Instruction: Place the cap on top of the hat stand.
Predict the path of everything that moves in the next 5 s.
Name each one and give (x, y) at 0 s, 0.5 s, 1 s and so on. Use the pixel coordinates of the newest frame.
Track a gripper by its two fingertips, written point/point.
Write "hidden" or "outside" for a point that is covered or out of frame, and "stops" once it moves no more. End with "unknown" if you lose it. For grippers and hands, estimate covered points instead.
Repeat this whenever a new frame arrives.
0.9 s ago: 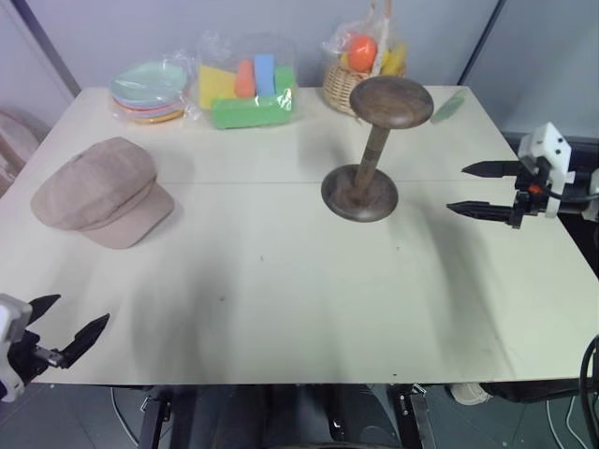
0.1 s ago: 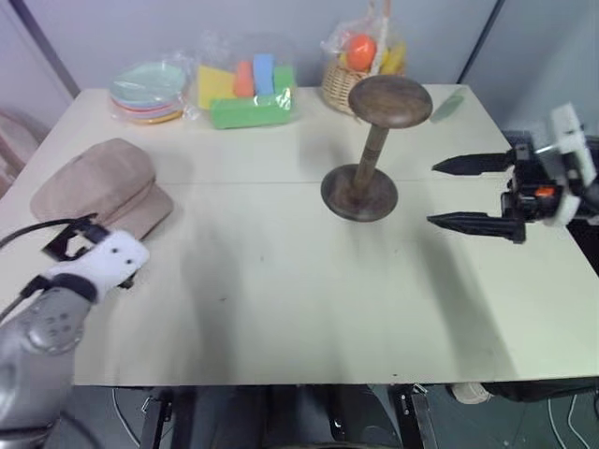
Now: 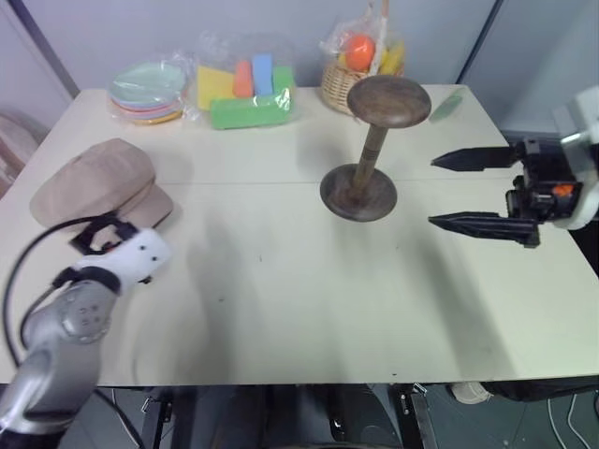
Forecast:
beige cap: (101, 191) (101, 191) (101, 191) (116, 174) (227, 148) (361, 121) (399, 125) (385, 126) (385, 126) (378, 126) (372, 126)
left gripper: (126, 234)/(152, 258) (137, 215)/(153, 239) (142, 212)/(147, 221) (149, 190)/(152, 195) (234, 163)/(235, 168) (338, 136)/(337, 141) (371, 143)/(366, 180) (285, 151)/(292, 204) (234, 173)/(236, 215) (235, 164)/(239, 205) (236, 154)/(243, 195)
right gripper: (431, 163)/(428, 219) (426, 142)/(427, 213) (424, 134)/(423, 206) (433, 130)/(424, 194) (483, 133)/(462, 189) (543, 138)/(509, 188) (550, 154)/(510, 198) (470, 193)/(432, 240) (380, 166)/(358, 195) (377, 167)/(364, 190) (373, 169)/(371, 185)

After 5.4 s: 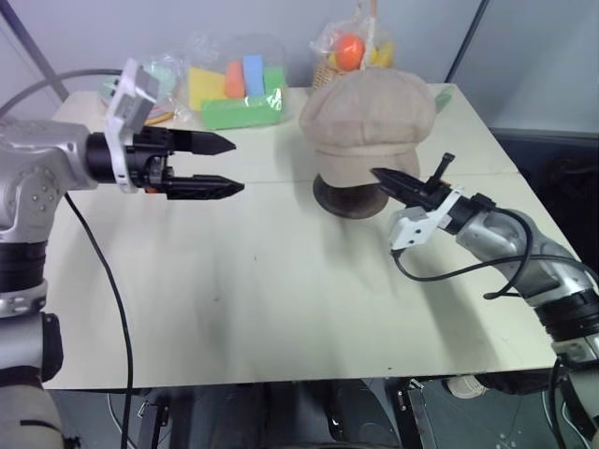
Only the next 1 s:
left gripper: (237, 147)/(245, 187) (228, 144)/(238, 184) (218, 141)/(229, 180)
right gripper: (371, 169)/(376, 181) (424, 162)/(412, 192) (492, 152)/(458, 201)

